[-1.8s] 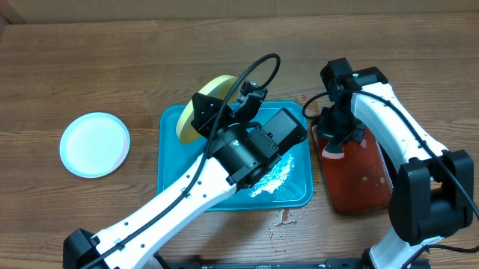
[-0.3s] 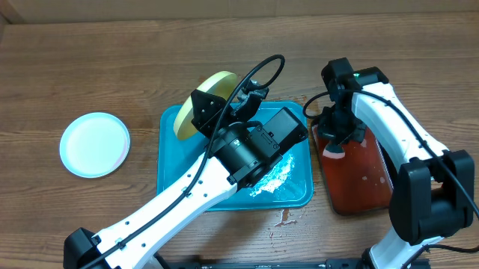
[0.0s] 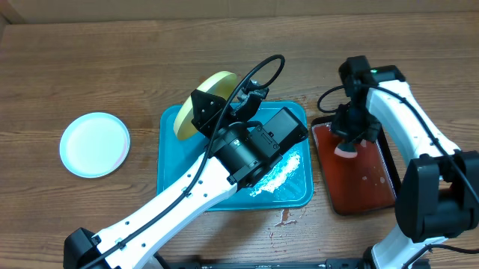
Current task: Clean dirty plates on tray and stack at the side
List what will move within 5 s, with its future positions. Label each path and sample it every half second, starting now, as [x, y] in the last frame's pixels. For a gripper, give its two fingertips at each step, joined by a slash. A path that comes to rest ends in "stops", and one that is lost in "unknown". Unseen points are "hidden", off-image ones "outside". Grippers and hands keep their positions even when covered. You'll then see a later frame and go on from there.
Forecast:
yellow plate: [207, 107] [207, 107] [217, 121] [227, 135] [225, 145] [177, 147] [129, 149] [92, 149] [94, 145] stops
pink and green sponge: [348, 145] [352, 145] [352, 145] [352, 145] [352, 145] [352, 146] [352, 146] [352, 146] [352, 147] [352, 148] [347, 160]
robot's left gripper: [194, 94]/[194, 94] [194, 94]/[194, 94] [205, 101]/[205, 102] [204, 111]/[204, 111] [198, 129]/[198, 129] [137, 138]/[137, 138] [74, 173]/[74, 173] [79, 179]/[79, 179] [83, 178]/[87, 157] [116, 140]/[128, 121] [172, 129]/[193, 120]
robot's right gripper: [351, 140]/[351, 140] [355, 140]/[355, 140] [355, 140]/[355, 140] [355, 139]/[355, 139] [355, 140]/[355, 140] [356, 141]/[356, 141] [356, 141]/[356, 141] [356, 141]/[356, 141] [355, 141]/[355, 141] [356, 143]/[356, 143] [351, 158]/[351, 158]

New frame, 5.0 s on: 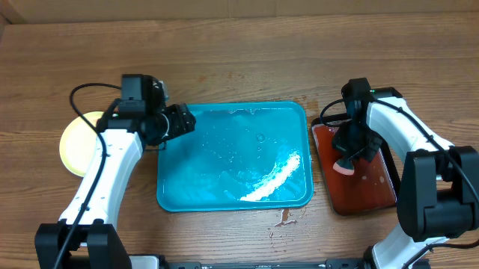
robot's left gripper: [172, 129]/[193, 120] [179, 129]/[202, 123] [171, 118]/[204, 114] [129, 107]/[175, 99] [44, 172]/[102, 150] [33, 242]/[86, 212] [54, 252]/[105, 227] [58, 252]/[109, 228] stops
robot's right gripper: [351, 158]/[351, 158] [337, 149]/[362, 162] [342, 123]/[371, 135] [334, 90]/[365, 91] [354, 98]/[398, 91] [370, 106]/[430, 100] [371, 105]/[431, 100] [370, 104]/[430, 99] [353, 108]/[409, 100] [358, 116]/[414, 110] [382, 115]/[441, 112]

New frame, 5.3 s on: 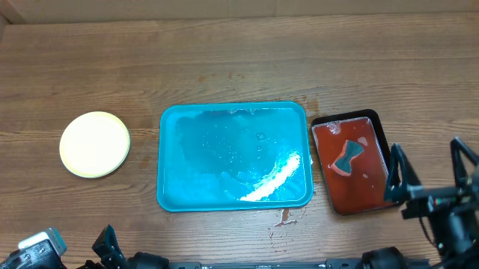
robot's left gripper: [59, 251]/[110, 228] [59, 251]/[110, 228] [59, 251]/[110, 228] [59, 251]/[110, 228] [59, 251]/[110, 228] [59, 251]/[110, 228] [59, 251]/[110, 228] [61, 250]/[111, 227] [19, 188]/[60, 155] [67, 149]/[97, 128] [95, 159]/[116, 145]
robot's right gripper: [394, 144]/[451, 139] [370, 155]/[419, 144] [356, 150]/[401, 138] [364, 144]/[407, 139] [350, 150]/[386, 149] stops

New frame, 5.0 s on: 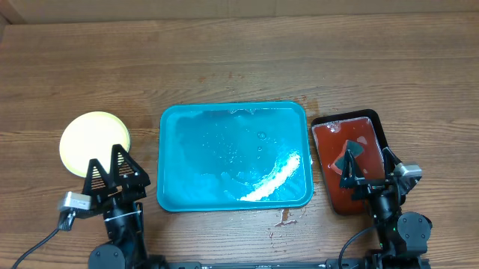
robot's left gripper: [95, 159]/[116, 145] [118, 156]/[144, 145] [139, 157]/[175, 155] [136, 159]/[174, 157] [131, 159]/[171, 157] stops

